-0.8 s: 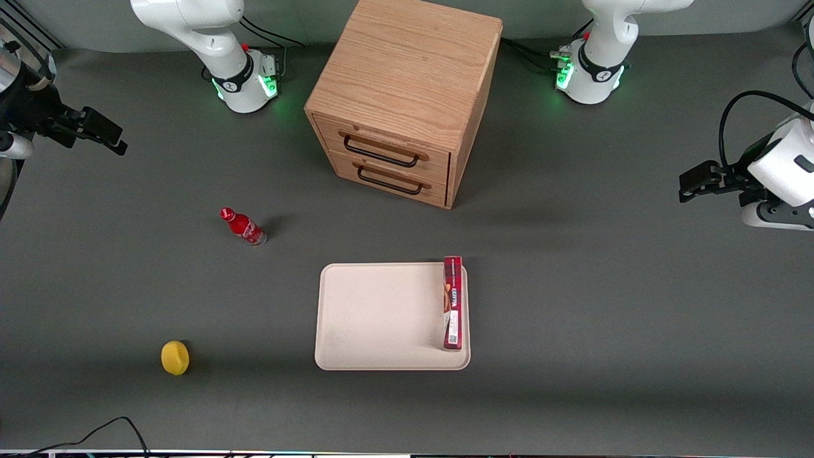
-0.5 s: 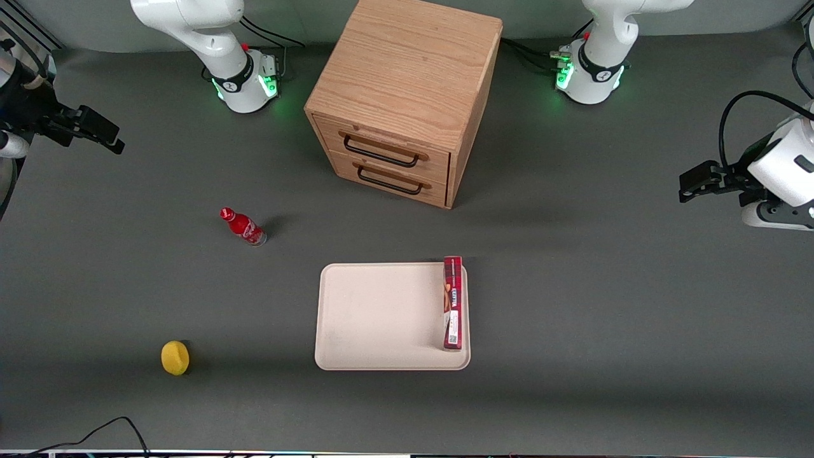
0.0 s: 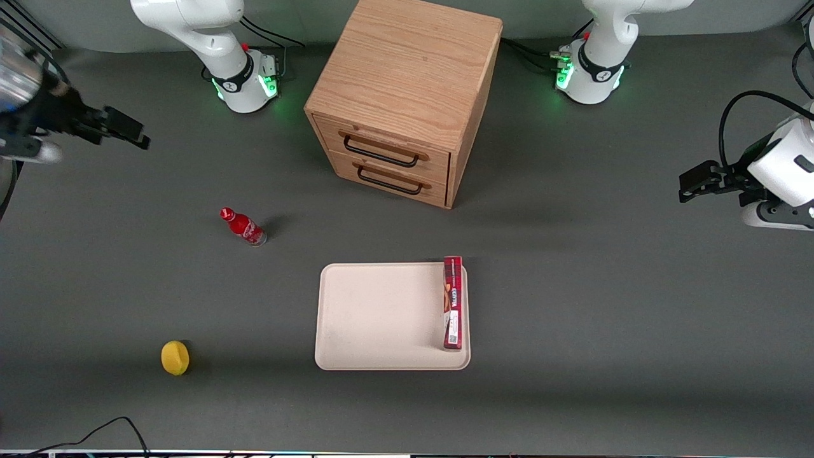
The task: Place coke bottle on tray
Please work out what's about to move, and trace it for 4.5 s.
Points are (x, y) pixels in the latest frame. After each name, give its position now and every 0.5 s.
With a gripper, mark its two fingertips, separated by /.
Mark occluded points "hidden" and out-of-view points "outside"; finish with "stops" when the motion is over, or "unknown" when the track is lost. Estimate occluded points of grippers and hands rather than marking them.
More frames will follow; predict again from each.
red coke bottle: (244, 226) (244, 226) (244, 226) (245, 227) (222, 217) (182, 213) (280, 317) (323, 342) stops
gripper: (106, 143)/(150, 147) (185, 201)/(220, 205) (214, 211)/(245, 216) (227, 216)/(238, 217) (201, 202)/(214, 203) (144, 191)/(160, 193) (257, 306)/(268, 314) (306, 330)/(314, 339) (298, 323)/(318, 342) (171, 243)/(217, 260)

